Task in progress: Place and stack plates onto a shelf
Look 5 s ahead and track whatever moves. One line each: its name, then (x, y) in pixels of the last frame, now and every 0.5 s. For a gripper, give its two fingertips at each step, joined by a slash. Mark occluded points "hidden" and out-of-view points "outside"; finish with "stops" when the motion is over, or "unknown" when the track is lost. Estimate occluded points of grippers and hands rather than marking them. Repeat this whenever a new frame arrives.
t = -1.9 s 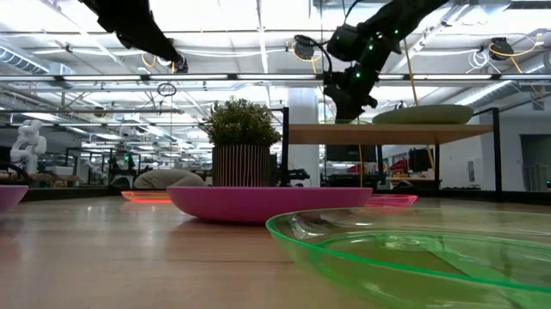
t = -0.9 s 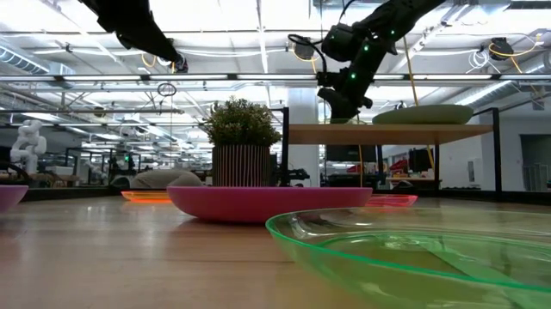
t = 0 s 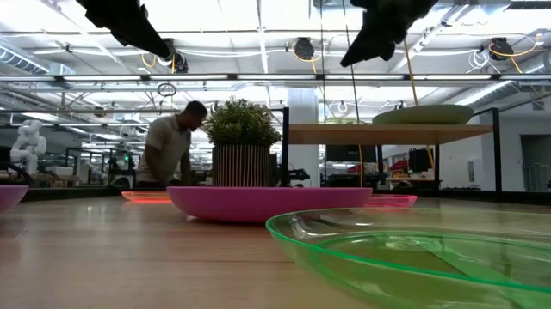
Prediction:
opaque pink plate: (269, 204) (269, 204) (269, 204) (269, 204) (273, 204) (289, 189) (297, 128) (313, 70) (330, 11) (350, 19) (373, 39)
translucent pink plate: (379, 200) (379, 200) (379, 200) (379, 200) (382, 200) (397, 200) stops
robot's left gripper: (169, 56)/(167, 53) (173, 59)/(171, 56) (181, 73)/(179, 71) (182, 77)/(180, 75) (182, 77)/(180, 75) (182, 76)/(180, 75) (182, 76)/(180, 75) (189, 69)/(187, 67) (190, 68)/(188, 66) (201, 54)/(200, 51) (200, 55)/(199, 52)
robot's right gripper: (342, 65)/(342, 65) (377, 94)/(377, 94) (377, 144)/(360, 145) (380, 173)/(359, 169) (364, 207)/(356, 203) (354, 203)/(353, 203) (345, 120)/(345, 120) (347, 24)/(347, 24) (352, 3)/(352, 3) (371, 16)/(371, 16) (384, 37)/(384, 37)

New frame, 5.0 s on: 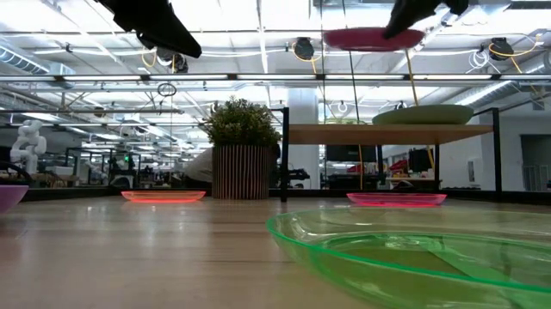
opaque pink plate: (373, 39) (384, 58) (395, 76) (406, 86) (414, 86) (416, 92) (418, 104) (418, 104) (419, 108) stops
robot's right gripper: (384, 37)/(384, 37) (390, 58)/(390, 58) (393, 69)/(393, 69) (404, 89)/(404, 89) (410, 81)/(410, 81) (410, 84)/(410, 84) (412, 101)/(412, 101) (412, 98)/(412, 98) (413, 94)/(413, 93) (407, 67)/(406, 70) (437, 102)/(427, 102)

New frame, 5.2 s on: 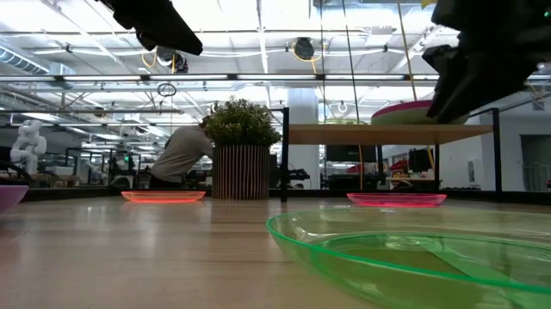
translucent pink plate: (397, 200) (397, 200) (397, 200) (399, 200) (398, 200) (382, 176) (356, 112) (344, 55) (336, 63) (336, 80) (335, 97)
robot's left gripper: (201, 52)/(200, 48) (201, 52)/(200, 48) (203, 50)/(202, 46) (209, 41)/(208, 36) (210, 40)/(209, 35) (208, 41)/(207, 36) (203, 43)/(202, 38) stops
robot's right gripper: (439, 120)/(428, 118) (433, 173)/(426, 166) (432, 195)/(427, 188) (423, 205)/(420, 200) (417, 209)/(417, 209) (389, 175)/(389, 175) (370, 91)/(370, 91) (354, 36)/(354, 36) (341, 58)/(341, 58) (338, 81)/(338, 81) (335, 94)/(335, 94)

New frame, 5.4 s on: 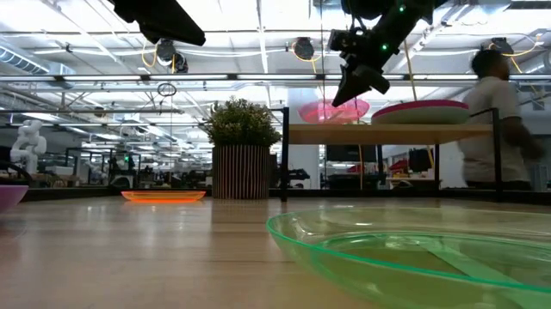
translucent pink plate: (334, 111) (334, 117) (335, 123) stops
purple plate: (7, 198) (7, 198) (7, 198) (7, 198) (7, 198) (7, 198) (7, 198) (6, 198) (30, 193) (111, 139) (197, 100)
robot's left gripper: (204, 43)/(202, 39) (204, 43)/(202, 38) (202, 45)/(200, 41) (184, 49)/(181, 43) (69, 89)/(58, 83) (20, 121)/(6, 119) outside outside (8, 193)/(7, 193) (119, 121)/(118, 120) (199, 73)/(199, 73)
robot's right gripper: (334, 104)/(334, 104) (333, 106)/(333, 106) (329, 91)/(329, 89) (350, 34)/(349, 35) (390, 46)/(384, 47) (391, 42)/(386, 45) (400, 39)/(394, 42) (400, 39)/(394, 43) (396, 12)/(389, 16) (370, 3)/(363, 4) (332, 24)/(326, 22)

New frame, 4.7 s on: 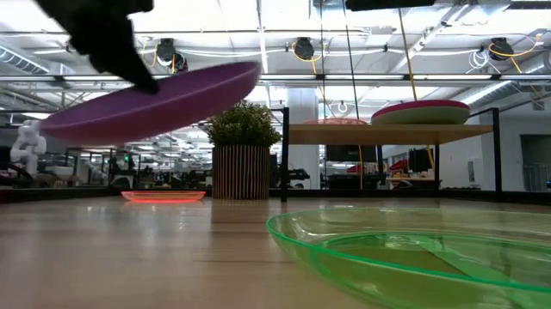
purple plate: (153, 105) (226, 96) (225, 104) (224, 113) (223, 121) (222, 115) (221, 108) (219, 102) (216, 95) (222, 94) (252, 87)
robot's left gripper: (160, 91)/(160, 90) (198, 85)/(199, 85) (194, 96)/(195, 96) (193, 97)/(194, 97) (193, 99)/(194, 99) (198, 96)/(199, 95) (199, 94)/(200, 93) (202, 89)/(210, 83) (194, 76)/(208, 70) (201, 62)/(217, 52) (201, 55)/(217, 49)
robot's right gripper: (352, 6)/(347, 6) (324, 57)/(319, 53) (288, 110)/(284, 99) (285, 134)/(281, 126) (285, 136)/(281, 129) (285, 137)/(280, 129) (283, 134)/(282, 133) (277, 126)/(277, 125) (267, 130)/(266, 130) (266, 132)/(266, 131) (286, 117)/(286, 117)

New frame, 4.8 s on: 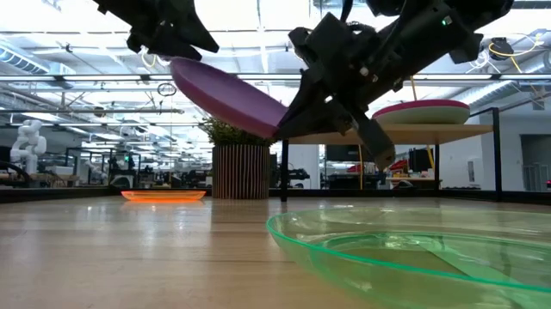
purple plate: (231, 98) (283, 73) (329, 56) (358, 39) (380, 72) (394, 83) (405, 90) (413, 95) (420, 100) (415, 97) (417, 105)
robot's left gripper: (202, 57)/(218, 49) (198, 29)/(212, 15) (196, 24)/(209, 10) stops
robot's right gripper: (276, 135)/(276, 135) (324, 106)/(324, 106) (358, 65)/(358, 65) (377, 35)/(377, 35) (391, 65)/(391, 65) (399, 78)/(399, 78) (406, 81)/(406, 81) (420, 101)/(420, 101) (421, 98)/(421, 98) (416, 92)/(416, 92) (417, 98)/(416, 96)

